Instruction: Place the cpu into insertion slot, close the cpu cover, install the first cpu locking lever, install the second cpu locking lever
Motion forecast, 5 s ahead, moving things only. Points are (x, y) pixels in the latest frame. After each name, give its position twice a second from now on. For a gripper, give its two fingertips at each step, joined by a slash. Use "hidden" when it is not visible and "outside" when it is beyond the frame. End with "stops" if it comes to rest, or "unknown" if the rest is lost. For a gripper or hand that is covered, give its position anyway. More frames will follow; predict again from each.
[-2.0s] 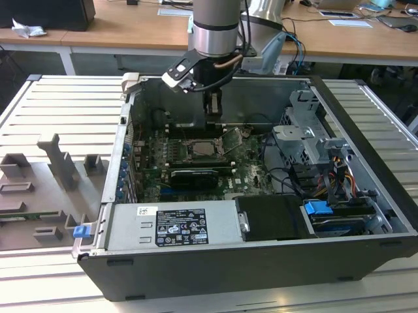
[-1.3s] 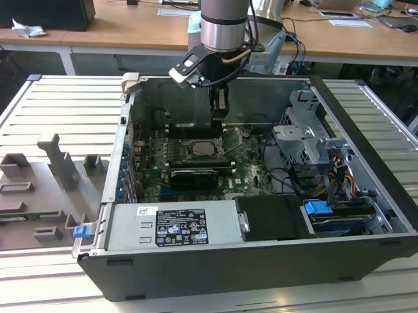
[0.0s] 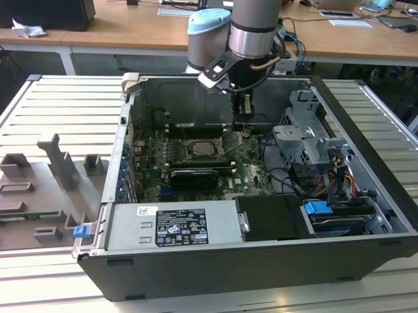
metal cpu cover: (230, 141) (230, 141) (230, 141) (230, 141) (229, 140) (228, 140) (224, 141) (218, 143) (212, 146) (206, 148) (204, 149)
gripper: (238, 133)/(238, 132) (243, 133)/(243, 133) (247, 134)/(247, 133) (249, 135)/(249, 135) (249, 137)/(249, 137) (246, 137)/(246, 137) (232, 137)/(232, 137) (222, 138)/(222, 138) (214, 139)/(214, 139) (208, 141)/(208, 141) (207, 141)/(207, 141)

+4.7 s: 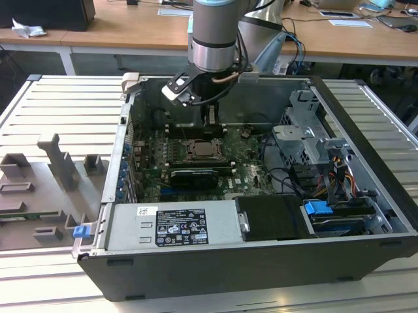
gripper: (207, 141)/(207, 141) (206, 142)/(206, 141) (205, 138)/(205, 138) (206, 128)/(206, 128) stops

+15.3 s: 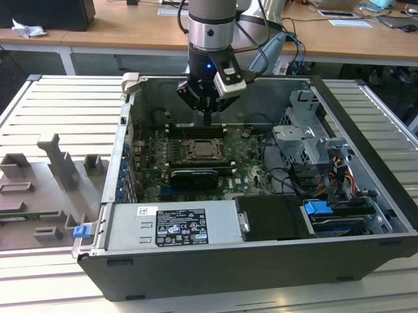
gripper: (208, 127)/(207, 127) (207, 126)/(207, 126) (206, 126)/(206, 126) (199, 127)/(199, 127) (193, 127)/(193, 127) (182, 128)/(182, 128) (176, 129)/(176, 129) (173, 129)/(173, 129) (173, 126)/(172, 126) (175, 126)/(175, 126) (186, 127)/(185, 127)

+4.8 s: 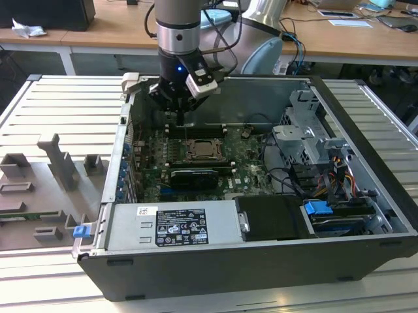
thin metal cpu locking lever: (186, 132) (190, 133) (193, 133) (196, 133) stops
gripper: (181, 126)/(181, 126) (192, 127)/(192, 128) (201, 129)/(201, 129) (201, 129)/(200, 129) (201, 129)/(200, 129) stops

